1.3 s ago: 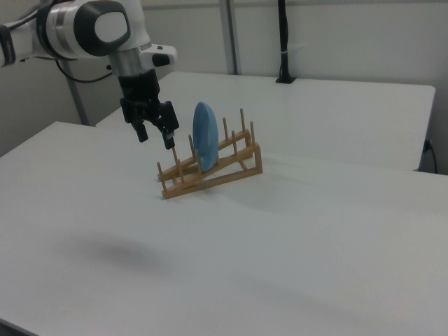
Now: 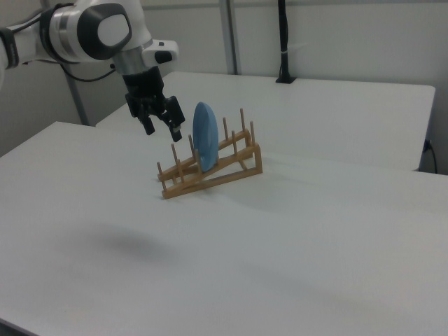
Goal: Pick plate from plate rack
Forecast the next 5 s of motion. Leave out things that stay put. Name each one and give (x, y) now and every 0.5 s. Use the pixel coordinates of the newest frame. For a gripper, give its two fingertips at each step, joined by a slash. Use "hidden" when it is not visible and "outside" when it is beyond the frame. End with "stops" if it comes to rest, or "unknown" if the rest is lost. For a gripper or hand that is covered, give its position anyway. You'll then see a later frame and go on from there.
blue plate: (205, 137) (205, 137) (205, 137) (205, 137) (205, 137) (206, 135) (199, 111) (179, 126) (155, 155) (132, 184) (128, 220)
black robot gripper: (150, 134)/(177, 141) (171, 128)/(194, 131) (192, 121)/(211, 121) (201, 120)/(215, 119) (206, 119)/(218, 118) (211, 118)/(216, 118) (212, 102)/(215, 101) (198, 118)/(202, 117) (181, 145)/(184, 145) (163, 172)/(167, 173) (162, 203)/(165, 203)

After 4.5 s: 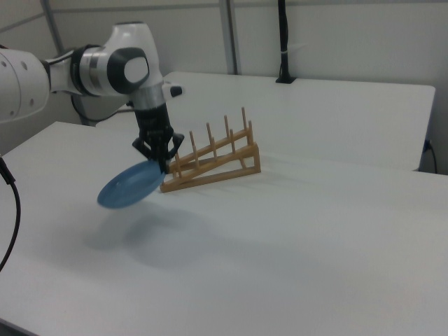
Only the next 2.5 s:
blue plate: (132, 184) (128, 220) (129, 240) (134, 246) stops
black robot gripper: (163, 172)/(167, 173) (162, 203)/(165, 203) (160, 214)/(172, 211) (158, 208)/(186, 201) (148, 172)/(177, 171) (138, 138)/(167, 143)

